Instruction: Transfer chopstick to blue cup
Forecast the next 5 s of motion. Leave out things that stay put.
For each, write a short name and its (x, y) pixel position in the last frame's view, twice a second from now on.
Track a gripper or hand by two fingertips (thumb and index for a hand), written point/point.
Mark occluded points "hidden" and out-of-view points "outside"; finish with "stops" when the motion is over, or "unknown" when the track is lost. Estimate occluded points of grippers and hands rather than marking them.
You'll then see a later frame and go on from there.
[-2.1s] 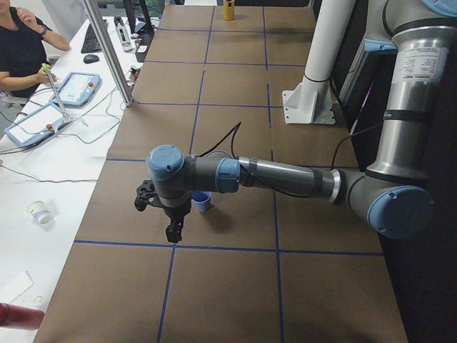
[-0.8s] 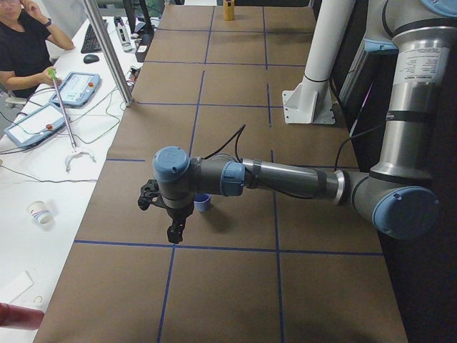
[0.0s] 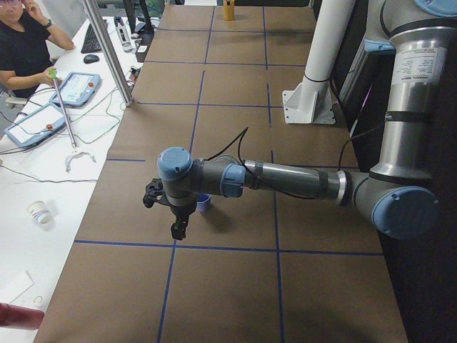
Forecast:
blue cup: (202, 199) (202, 199) (202, 199) (201, 192) (194, 158) (205, 129) (216, 100) (220, 97) stops
robot's left gripper: (183, 237)/(192, 213) (194, 219)/(199, 198) (194, 217)/(199, 197) (196, 217)/(199, 203) (192, 162)/(192, 161) (204, 106)/(204, 105) (218, 101)/(218, 101) (224, 103)/(224, 102) (221, 98)/(220, 88) (201, 90)/(199, 73) (194, 97)/(191, 80)
robot's right gripper: (230, 7)/(228, 2) (230, 8)/(227, 3) (229, 8)/(227, 4) (229, 9)/(227, 4) (229, 9)/(226, 4) (228, 9)/(226, 4) (228, 8)/(226, 4) (228, 8)/(225, 4) (228, 8)/(225, 4) (227, 2)/outside outside

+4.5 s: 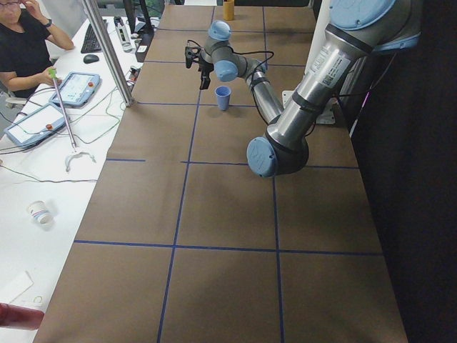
hand on the left: (28, 9)/(22, 2) (29, 9)/(24, 3) (29, 10)/(25, 4) (30, 10)/(27, 4) (26, 15)/(23, 9) (22, 20)/(19, 14) (14, 16)/(10, 11) (3, 4)/(0, 1) (2, 4)/(0, 1) outside outside
robot's left gripper: (202, 90)/(200, 73) (194, 97)/(191, 80) (194, 98)/(191, 81) (194, 98)/(192, 81) (194, 98)/(192, 81) (194, 98)/(192, 81) (194, 97)/(192, 80) (195, 96)/(193, 79) (195, 97)/(193, 80) (195, 101)/(193, 84) (195, 102)/(192, 85)
robot's right gripper: (227, 3)/outside outside outside outside outside outside outside outside outside (194, 3)/(194, 3) (196, 37)/(196, 37)

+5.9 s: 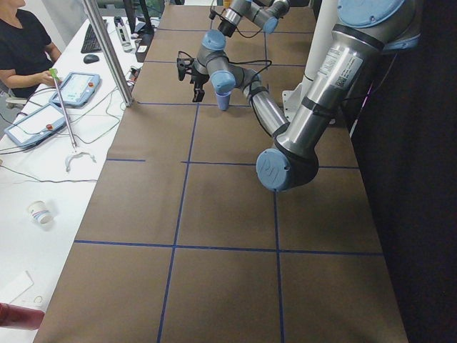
robot's left gripper: (194, 102)/(192, 85) (194, 102)/(192, 85) (195, 106)/(192, 89) (194, 138)/(196, 122) (184, 178)/(191, 160) (171, 225)/(183, 203) (169, 229)/(181, 205) (177, 224)/(188, 200) (191, 241)/(200, 216) (196, 248)/(205, 223) (196, 248)/(205, 223)
robot's right gripper: (211, 59)/(211, 59) (221, 71)/(221, 71) (220, 65)/(220, 62) (213, 36)/(214, 30) (213, 6)/(210, 0) outside (223, 4)/outside (223, 7)/(221, 2) (224, 7)/(221, 2) (229, 7)/(226, 2) (229, 7)/(227, 2)

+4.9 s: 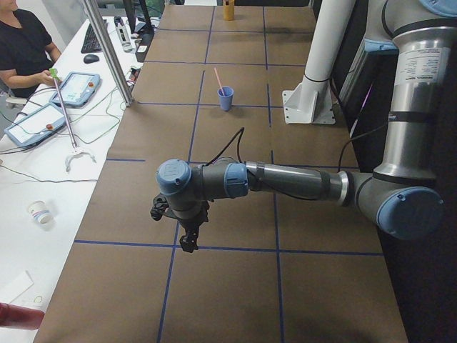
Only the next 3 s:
robot's left gripper: (196, 248)/(205, 223) (194, 246)/(204, 221) (195, 245)/(201, 219) (193, 244)/(199, 218) (192, 243)/(199, 218) (191, 241)/(198, 216) (190, 240)/(197, 215)

